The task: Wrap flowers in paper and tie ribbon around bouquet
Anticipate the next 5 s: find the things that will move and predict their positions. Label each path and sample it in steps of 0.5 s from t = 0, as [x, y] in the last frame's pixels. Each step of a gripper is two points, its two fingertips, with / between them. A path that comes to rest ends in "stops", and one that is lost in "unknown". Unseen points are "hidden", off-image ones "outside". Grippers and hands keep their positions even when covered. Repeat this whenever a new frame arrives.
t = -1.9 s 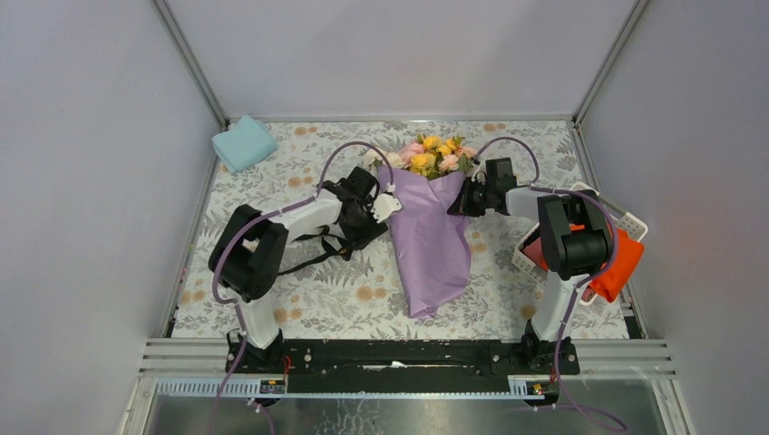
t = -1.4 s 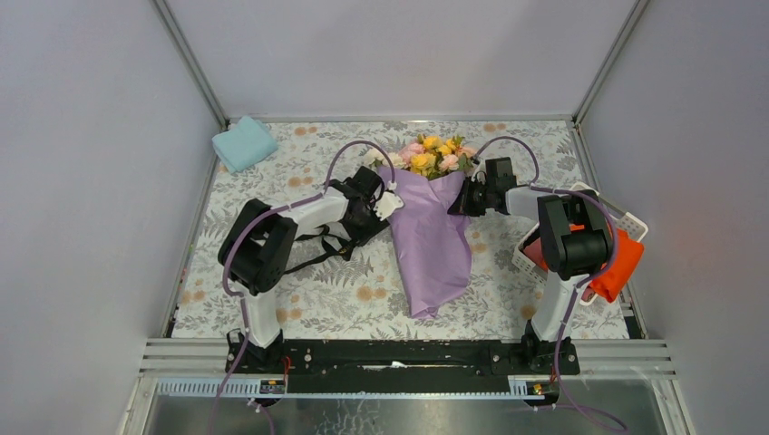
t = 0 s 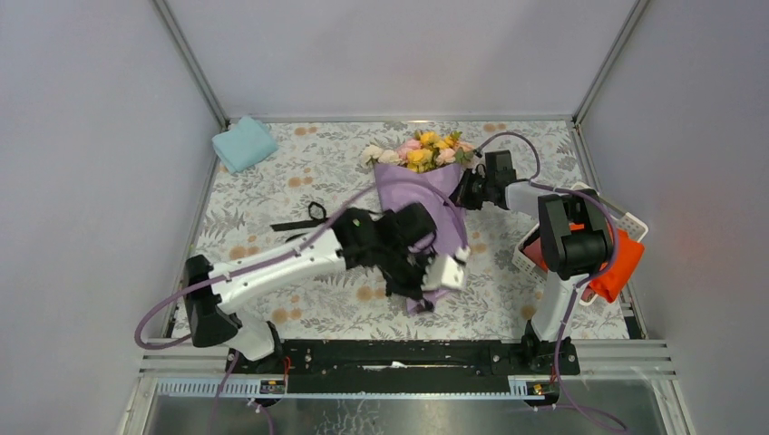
flower bouquet in purple paper: [423, 213] [416, 200] [411, 190] [412, 191] [412, 191] [412, 191] [412, 191] [407, 194] [398, 199] [395, 206] [394, 213]
black ribbon: [336, 245] [347, 261] [357, 273] [366, 265] [373, 258] [373, 256] [373, 256] [370, 256] [365, 256] [358, 260] [351, 266]
robot's left gripper: [420, 298]/[420, 298] [443, 332]/[443, 332] [447, 299]/[447, 299] [453, 249]/[452, 252] [457, 261]/[448, 293] [288, 193]/[307, 209] [279, 210]/[294, 227] [288, 216]/[289, 217] [257, 202]/[257, 202] [222, 112]/[222, 112] [171, 155]/[174, 156]
robot's right gripper: [444, 203]/[444, 203] [431, 185]/[431, 185] [429, 175]/[429, 175] [429, 171]/[429, 171] [429, 172]/[429, 172] [429, 173]/[429, 173] [429, 174]/[429, 174] [429, 172]/[429, 172] [413, 177]/[413, 177] [415, 201]/[415, 201] [416, 202]/[416, 202]

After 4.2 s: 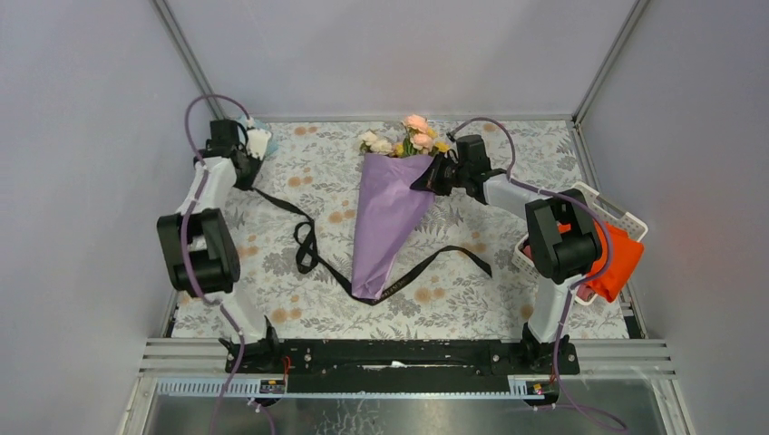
black ribbon: [364, 256] [355, 262] stops
robot's left gripper: [247, 185]/[247, 185] [202, 109]/[202, 109] [216, 174]/[227, 179] [278, 232]/[292, 244] [288, 233]/[302, 245] [395, 233]/[403, 265] [394, 224]/[407, 254] [401, 219]/[414, 248] [401, 214]/[418, 241] [384, 213]/[398, 238] [385, 200]/[400, 226]
robot's right gripper: [412, 187]/[412, 187] [415, 201]/[415, 201] [416, 202]/[416, 202] [416, 202]/[416, 202] [416, 201]/[416, 201] [416, 201]/[416, 201] [417, 202]/[417, 202] [417, 198]/[417, 198] [413, 193]/[413, 193] stops

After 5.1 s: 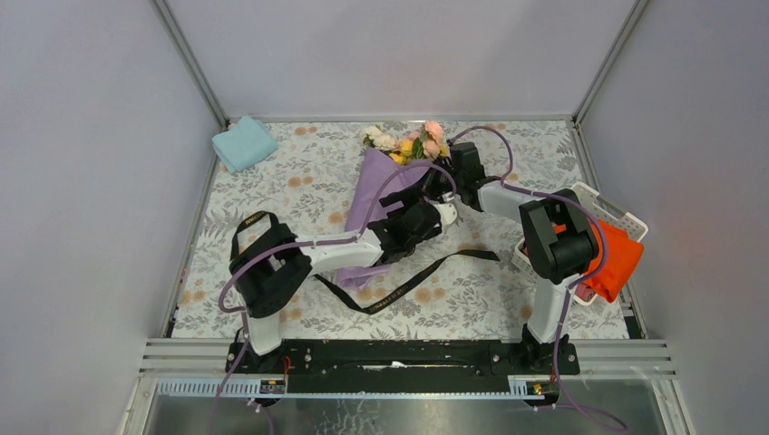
flower bouquet in purple paper: [390, 199] [391, 199] [392, 197] [393, 196] [391, 199] [389, 202] [389, 202] [390, 201] [394, 198] [402, 207] [412, 217]
black ribbon: [351, 266] [351, 266] [351, 266] [351, 266] [351, 266] [351, 266] [351, 266] [349, 262] [345, 246] [366, 229] [382, 220]
robot's left gripper: [389, 195]/[405, 221] [382, 192]/[401, 216] [375, 196]/[390, 217] [384, 211]/[384, 211] [378, 213]/[378, 213] [376, 217]/[376, 217] [377, 219]/[377, 219] [378, 221]/[378, 221] [383, 213]/[383, 213] [396, 223]/[396, 223] [409, 240]/[409, 240]
robot's right gripper: [409, 190]/[409, 190] [407, 189]/[407, 189] [406, 189]/[406, 189] [406, 192]/[409, 193] [445, 183]/[464, 186] [455, 259]/[475, 262] [451, 256]/[470, 263] [447, 253]/[452, 255] [445, 200]/[445, 200] [508, 168]/[508, 168] [542, 144]/[542, 144]

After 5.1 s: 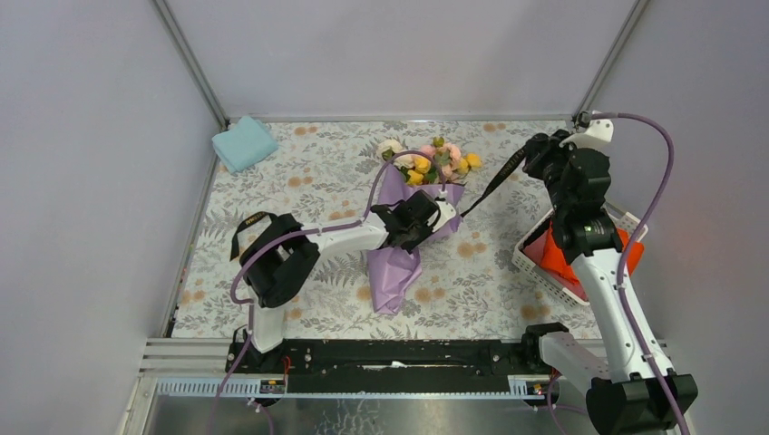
flower bouquet in purple paper: [415, 219] [420, 212] [424, 214] [426, 219] [428, 223] stops
black ribbon: [384, 219] [380, 222] [374, 224] [368, 227] [363, 230] [365, 231] [368, 233] [378, 226] [403, 220] [434, 223] [441, 227]
robot's left gripper: [411, 240]/[411, 240] [415, 226]/[415, 226] [422, 240]/[422, 240] [425, 242]/[428, 244] [426, 227]/[441, 255] [249, 205]/[279, 202] [257, 221]/[283, 207] [276, 203]/[276, 203] [391, 178]/[391, 178] [431, 251]/[431, 251] [442, 272]/[442, 272]
robot's right gripper: [529, 141]/[529, 141] [502, 176]/[502, 176] [468, 146]/[468, 146] [431, 183]/[431, 183] [427, 203]/[427, 203] [426, 202]/[426, 202] [426, 202]/[426, 202] [427, 202]/[427, 202] [428, 202]/[428, 202] [440, 190]/[440, 190] [463, 164]/[463, 164]

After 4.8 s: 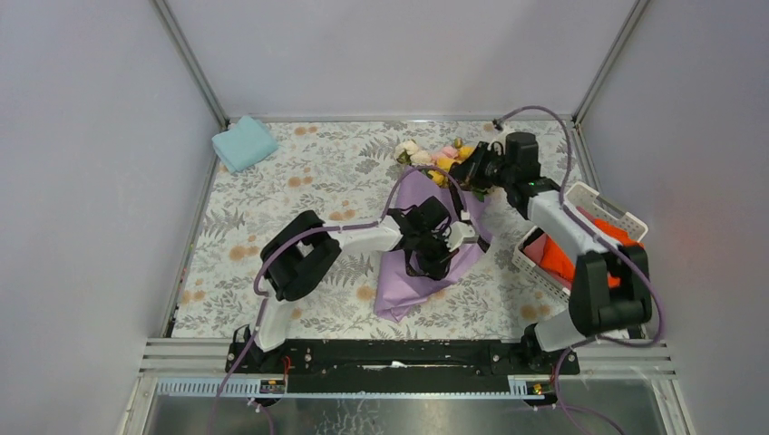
black ribbon: [442, 228] [438, 223] [435, 223] [433, 228] [434, 230] [432, 227] [430, 220] stops
robot's left gripper: [441, 274]/[441, 274] [440, 269]/[440, 269] [427, 270]/[427, 270] [423, 255]/[423, 255] [429, 240]/[429, 240] [435, 219]/[435, 219] [449, 180]/[449, 180] [451, 194]/[452, 194] [415, 172]/[421, 198] [412, 207]/[401, 229] [406, 214]/[406, 214]
robot's right gripper: [450, 172]/[450, 172] [438, 158]/[438, 158] [408, 182]/[408, 182] [413, 195]/[428, 200] [431, 225]/[443, 228] [433, 229]/[438, 232] [434, 229]/[434, 229] stops

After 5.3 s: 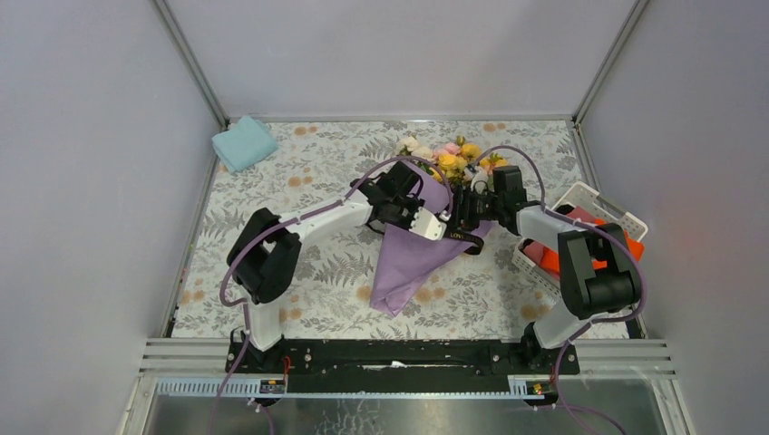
robot's left gripper: [403, 214]/[403, 214] [409, 216]/[409, 216] [416, 184]/[416, 184] [413, 190]/[413, 190] [412, 188]/[412, 188] [414, 192]/[414, 192] [407, 207]/[413, 224] [367, 184]/[373, 203] [367, 211]/[367, 211] [382, 253]/[381, 260] [384, 207]/[384, 228]
robot's right gripper: [433, 223]/[438, 225] [442, 215]/[443, 216] [429, 231]/[429, 231] [455, 205]/[457, 205] [432, 228]/[442, 229] [429, 224]/[430, 224] [431, 235]/[431, 235] [432, 242]/[432, 242] stops

